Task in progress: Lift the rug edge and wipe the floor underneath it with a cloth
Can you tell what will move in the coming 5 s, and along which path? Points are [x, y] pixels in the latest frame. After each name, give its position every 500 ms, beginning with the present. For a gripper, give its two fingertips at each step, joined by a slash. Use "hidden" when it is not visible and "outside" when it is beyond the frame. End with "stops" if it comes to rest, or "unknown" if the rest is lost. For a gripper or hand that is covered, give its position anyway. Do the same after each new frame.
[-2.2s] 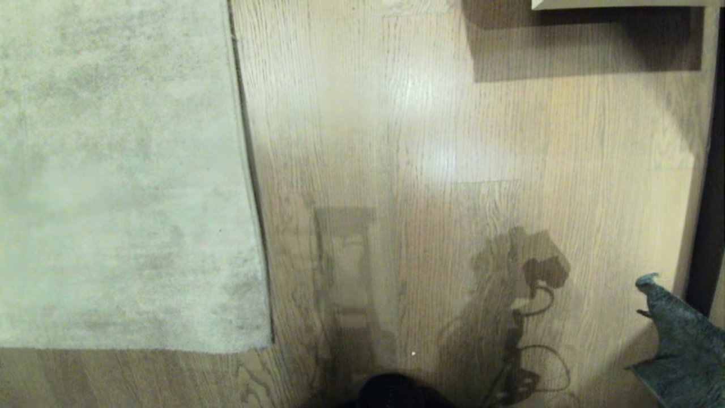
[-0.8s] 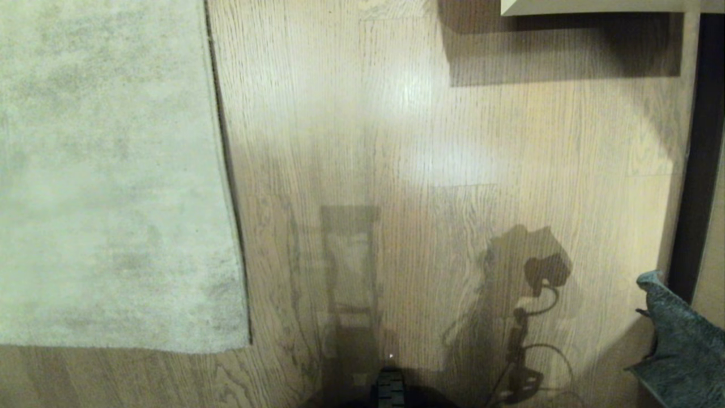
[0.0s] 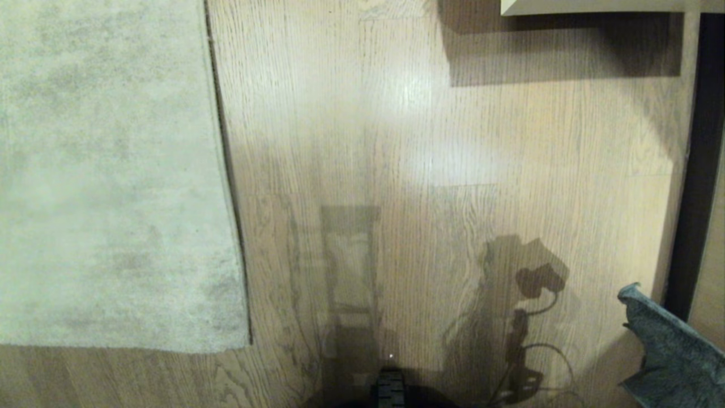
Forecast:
dark gray cloth: [687, 367] [683, 355] [659, 301] [624, 246] [595, 212] [574, 194] [571, 188] [579, 189] [578, 191] stops
robot's right gripper: outside outside [721, 352]/[724, 352] [660, 276]/[663, 276] [611, 230]/[613, 229] [577, 221]/[593, 220] [562, 225]/[604, 220] [567, 217]/[621, 211] [580, 228]/[642, 221] [606, 256]/[676, 249] [601, 240]/[674, 215]

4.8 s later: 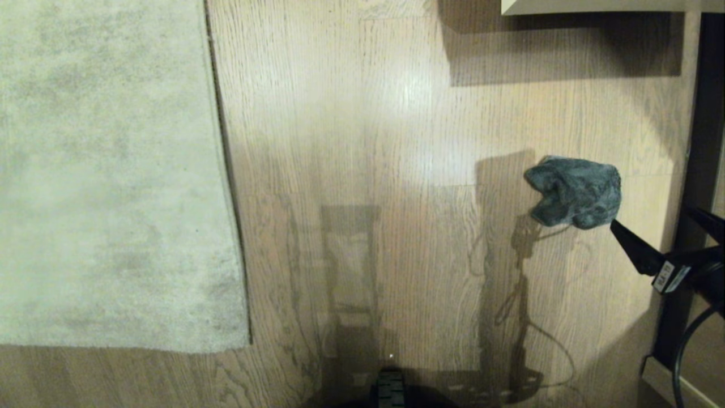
robot's right gripper: [614, 236]/[689, 224] [605, 237]/[678, 213] [622, 235]/[677, 220] [662, 249]/[664, 249] [685, 281]/[687, 281] [721, 336]/[723, 335] outside outside stops

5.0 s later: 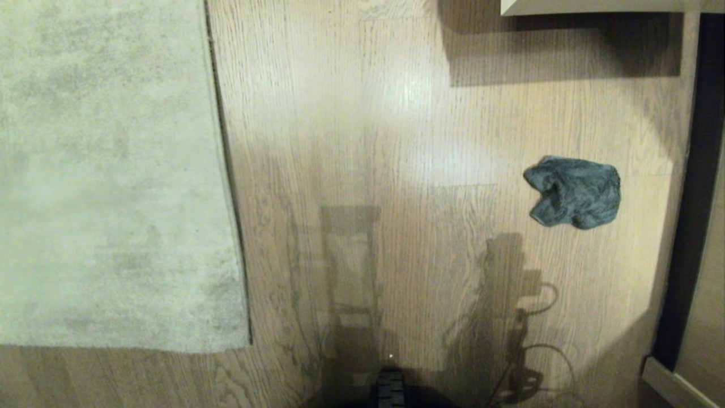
dark gray cloth: [574, 193] [574, 193] [562, 201] [545, 214] [531, 229] [519, 242] [512, 257] [504, 272] [499, 287] [496, 302] [493, 318]

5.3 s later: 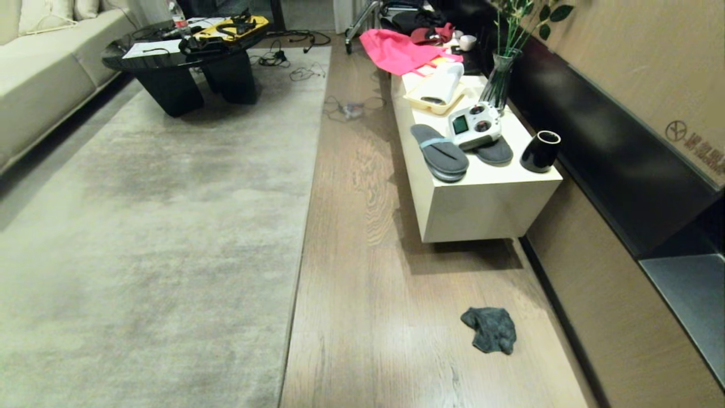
dark gray cloth: [491, 329] [489, 346] [488, 358] [488, 360] [488, 360] [488, 360] [488, 361] [485, 366] [480, 375] [476, 383] [471, 390]

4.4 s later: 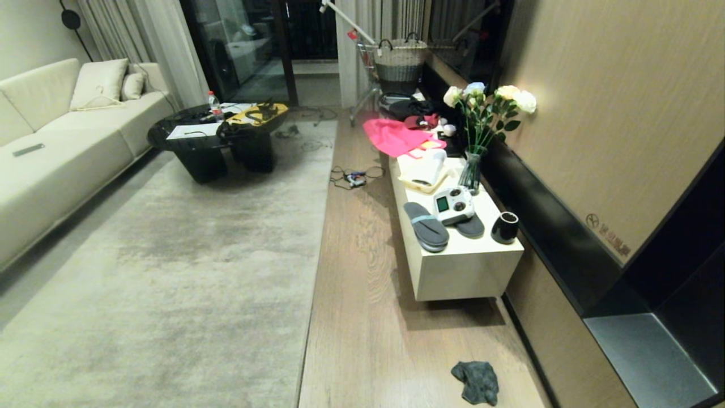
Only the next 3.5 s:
dark gray cloth: [477, 382] [472, 389] [468, 394] stops

